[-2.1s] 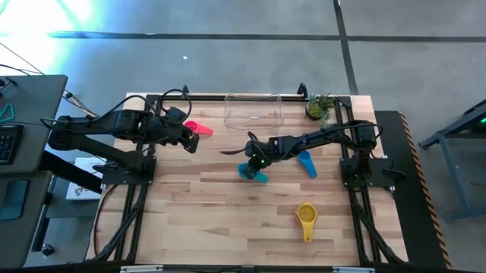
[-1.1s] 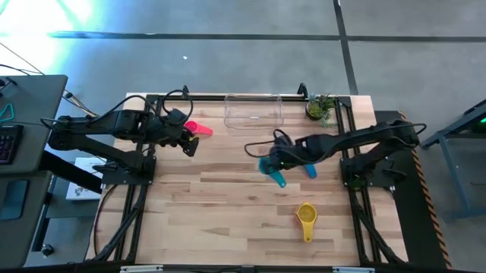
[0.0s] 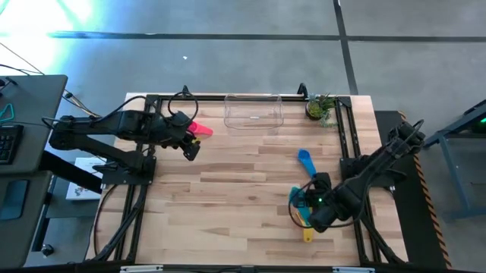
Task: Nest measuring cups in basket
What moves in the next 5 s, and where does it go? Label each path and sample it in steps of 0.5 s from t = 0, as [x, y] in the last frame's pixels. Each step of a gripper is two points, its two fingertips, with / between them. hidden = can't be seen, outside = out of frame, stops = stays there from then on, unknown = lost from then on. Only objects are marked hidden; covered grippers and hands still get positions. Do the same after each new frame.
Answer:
teal measuring cup: [299, 202] [306, 212] [308, 216] [309, 215] [309, 217] [307, 218] stops
robot's left gripper: [196, 138]/[200, 142] [202, 146]/[205, 149] [206, 145]/[209, 149] stops
robot's right gripper: [305, 196]/[305, 196] [311, 207]/[311, 207] [315, 212]/[315, 212] [317, 210]/[317, 210] [316, 212]/[316, 212] [312, 211]/[313, 211] [309, 212]/[314, 212] [317, 223]/[323, 222] [322, 228]/[329, 227] [317, 232]/[323, 231] [310, 233]/[316, 232]

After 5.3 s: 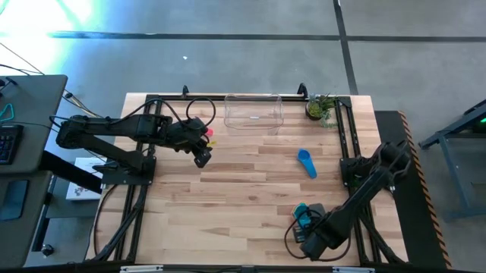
pink measuring cup: [197, 128] [197, 128] [197, 128] [197, 128] [197, 128] [197, 128] [197, 128] [197, 128] [198, 130] [203, 137] [217, 154]
robot's left gripper: [209, 144]/[212, 148] [209, 144]/[212, 148] [204, 138]/[208, 141] [194, 124]/[198, 127] [183, 129]/[186, 133] [186, 131]/[188, 135] [189, 131]/[191, 135] [192, 131]/[193, 132] [193, 134]/[193, 134] [195, 140]/[195, 140] [209, 154]/[209, 154]
robot's right gripper: [311, 233]/[317, 232] [313, 221]/[319, 221] [306, 180]/[311, 178] [308, 155]/[313, 152] [309, 141]/[314, 138] [308, 134]/[313, 132] [307, 133]/[313, 132] [307, 133]/[313, 132] [307, 133]/[313, 132] [299, 131]/[305, 131] [285, 143]/[290, 142]

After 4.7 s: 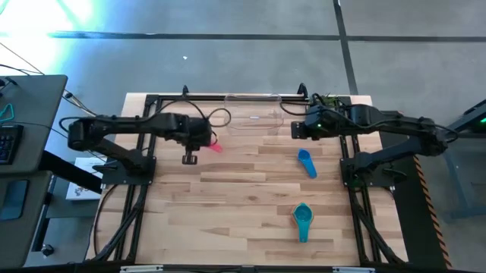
pink measuring cup: [207, 143] [223, 162] [224, 179] [225, 192] [226, 193] [230, 193] [232, 191] [234, 189] [235, 187] stops
robot's left gripper: [199, 145]/[199, 145] [214, 162]/[214, 162] [217, 181]/[217, 181] [219, 189]/[219, 189] [218, 190]/[218, 190] [222, 190]/[222, 190] [228, 189]/[228, 189] [228, 186]/[228, 186] stops
robot's right gripper: [294, 132]/[299, 132] [279, 149]/[284, 148] [255, 159]/[259, 158] [238, 161]/[242, 160] [237, 174]/[240, 173] [241, 176]/[244, 175] stops

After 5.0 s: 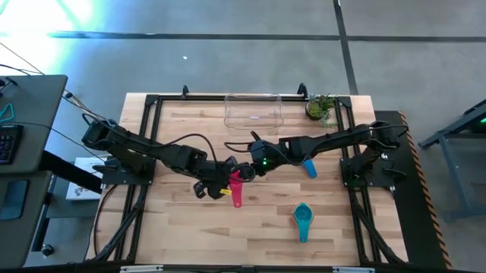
robot's left gripper: [229, 183]/[229, 183] [229, 184]/[229, 184] [229, 184]/[229, 184] [229, 184]/[229, 184] [228, 185]/[227, 185] [228, 182]/[228, 182] [228, 182]/[228, 182] [228, 183]/[228, 183] [229, 182]/[229, 182] [231, 182]/[231, 182] [237, 188]/[237, 188]
robot's right gripper: [238, 176]/[244, 174] [239, 176]/[244, 174] [239, 174]/[244, 171] [239, 176]/[244, 173] [238, 179]/[244, 176] [238, 181]/[242, 179] [239, 180]/[242, 178] [242, 180]/[242, 180] [241, 180]/[241, 180] [243, 170]/[243, 170] [248, 157]/[249, 157]

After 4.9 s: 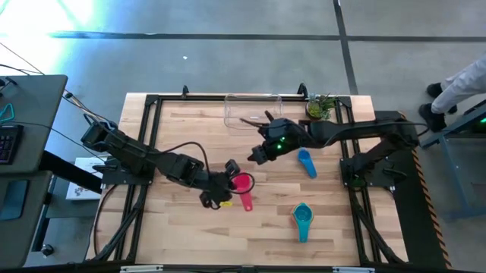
pink measuring cup: [244, 190] [247, 193] [248, 197] [249, 199] [248, 204] stops
robot's left gripper: [236, 187]/[236, 187] [240, 191]/[240, 191] [241, 197]/[241, 197] [242, 198]/[242, 198] [240, 203]/[240, 203] [241, 202]/[239, 204] [239, 193]/[235, 198] [223, 182]/[219, 188] [203, 166]/[202, 173] [190, 152]/[189, 159] [189, 152]/[189, 159]
robot's right gripper: [248, 159]/[248, 159] [249, 157]/[249, 156] [250, 157]/[250, 157] [250, 157]/[251, 157] [250, 157]/[251, 157] [250, 157]/[251, 157] [251, 158]/[251, 158] [264, 171]/[264, 171] [259, 181]/[265, 179] [251, 187]/[256, 185] [249, 194]/[255, 193]

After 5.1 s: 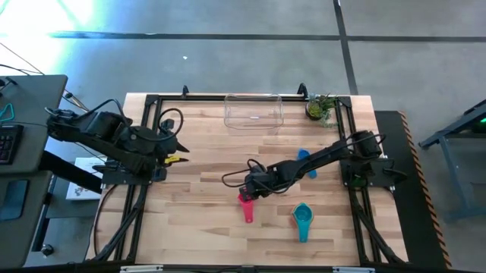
pink measuring cup: [247, 203] [247, 203] [249, 208] [263, 208] [289, 212] [306, 219] [304, 219] [308, 210] [316, 196] [312, 199] [304, 217]
robot's right gripper: [249, 195]/[255, 194] [250, 196]/[253, 195] [252, 201]/[252, 201] [263, 197]/[263, 197] [296, 200]/[296, 200] [317, 212]/[317, 212] [313, 210]/[313, 210] [314, 209]/[314, 209] [322, 187]/[322, 187] [318, 189]/[318, 189] [308, 209]/[308, 208]

